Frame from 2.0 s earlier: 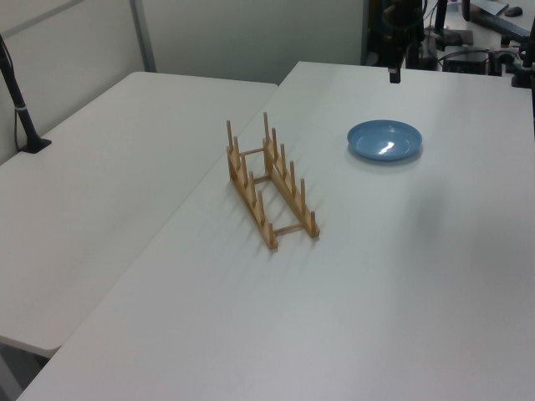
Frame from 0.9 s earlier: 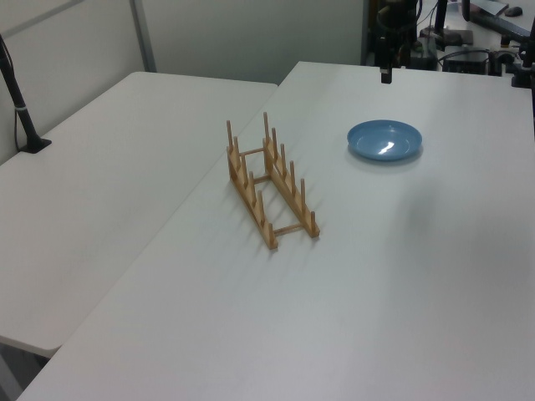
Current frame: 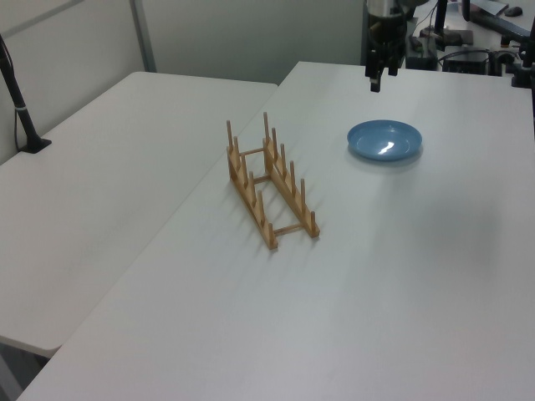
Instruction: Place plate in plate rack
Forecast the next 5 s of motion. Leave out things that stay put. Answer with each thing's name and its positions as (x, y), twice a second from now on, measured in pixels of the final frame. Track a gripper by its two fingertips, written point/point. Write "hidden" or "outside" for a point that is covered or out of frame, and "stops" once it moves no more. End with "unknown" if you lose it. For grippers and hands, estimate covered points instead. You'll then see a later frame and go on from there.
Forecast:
blue plate: (385, 140) (385, 140) (385, 140) (385, 140) (385, 141) (379, 140) (370, 134) (347, 105) (310, 68) (269, 36) (255, 38)
gripper: (392, 77)/(376, 92) (392, 95)/(382, 110) (389, 111)/(382, 125) (390, 119)/(384, 131) (388, 122)/(383, 130) (384, 125)/(383, 126) (381, 119)/(381, 121) (368, 84)/(368, 85) (327, 45)/(327, 46) (292, 16)/(291, 16) (282, 15)/(282, 16)

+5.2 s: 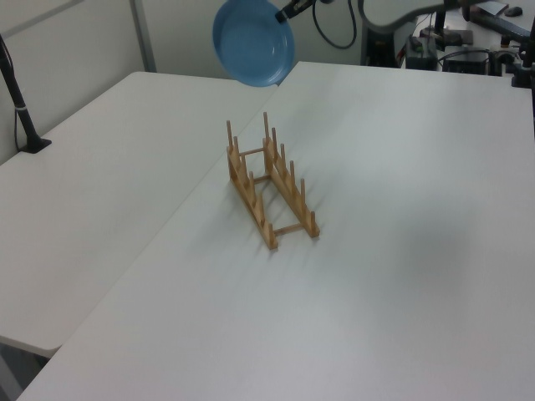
blue plate: (253, 41) (253, 63) (254, 71) (255, 83) (258, 88) (258, 92) (261, 104) (265, 114) stops
gripper: (280, 19)/(279, 19) (279, 33)/(278, 34) (278, 35)/(277, 36) (276, 51)/(275, 53) (277, 53)/(276, 54) (278, 55)/(277, 57) (277, 58)/(272, 68) (280, 55)/(262, 83) (275, 67)/(252, 88) (317, 93)/(287, 102) (383, 75)/(367, 89)

